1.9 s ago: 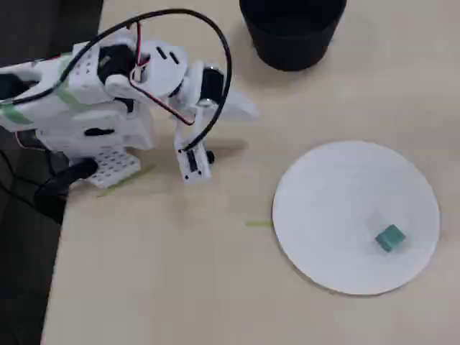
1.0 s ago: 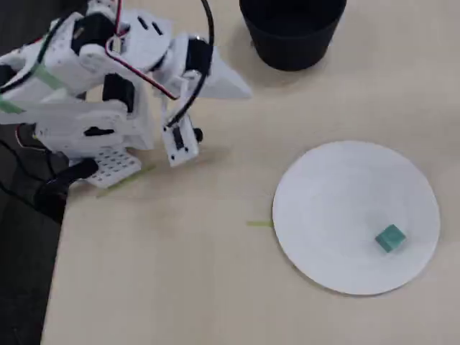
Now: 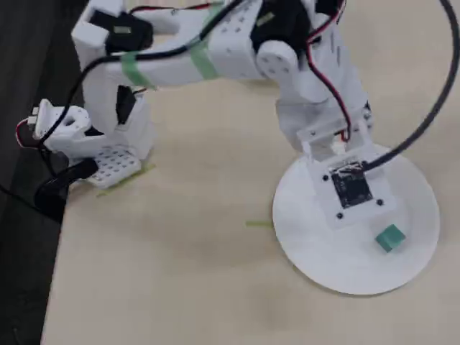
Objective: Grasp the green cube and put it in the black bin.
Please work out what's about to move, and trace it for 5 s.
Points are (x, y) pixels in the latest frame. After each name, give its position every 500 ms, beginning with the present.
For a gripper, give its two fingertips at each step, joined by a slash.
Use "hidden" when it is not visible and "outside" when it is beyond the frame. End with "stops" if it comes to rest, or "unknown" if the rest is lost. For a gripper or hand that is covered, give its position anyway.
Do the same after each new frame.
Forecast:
green cube: (390, 238) hidden hidden (390, 238) (390, 238) (390, 238) (391, 238) (392, 238) (392, 240) (400, 231) (424, 67)
white robot gripper: (345, 165)/(367, 151) (363, 218)/(395, 196) (372, 229)/(404, 205) (380, 239)/(411, 212) (381, 242)/(412, 217) (382, 246)/(413, 221) (383, 248)/(412, 225) (385, 246)/(407, 230) (385, 247)/(402, 234) (392, 239)/(409, 225) (421, 78)/(441, 66)

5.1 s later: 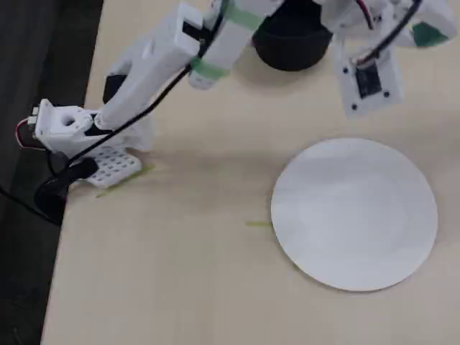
green cube: (429, 34) hidden hidden hidden (278, 23) (270, 23) stops
white robot gripper: (426, 46)/(447, 34) outside outside outside outside outside (235, 87)/(235, 81) (236, 117)/(236, 111) (233, 122)/(234, 116) stops

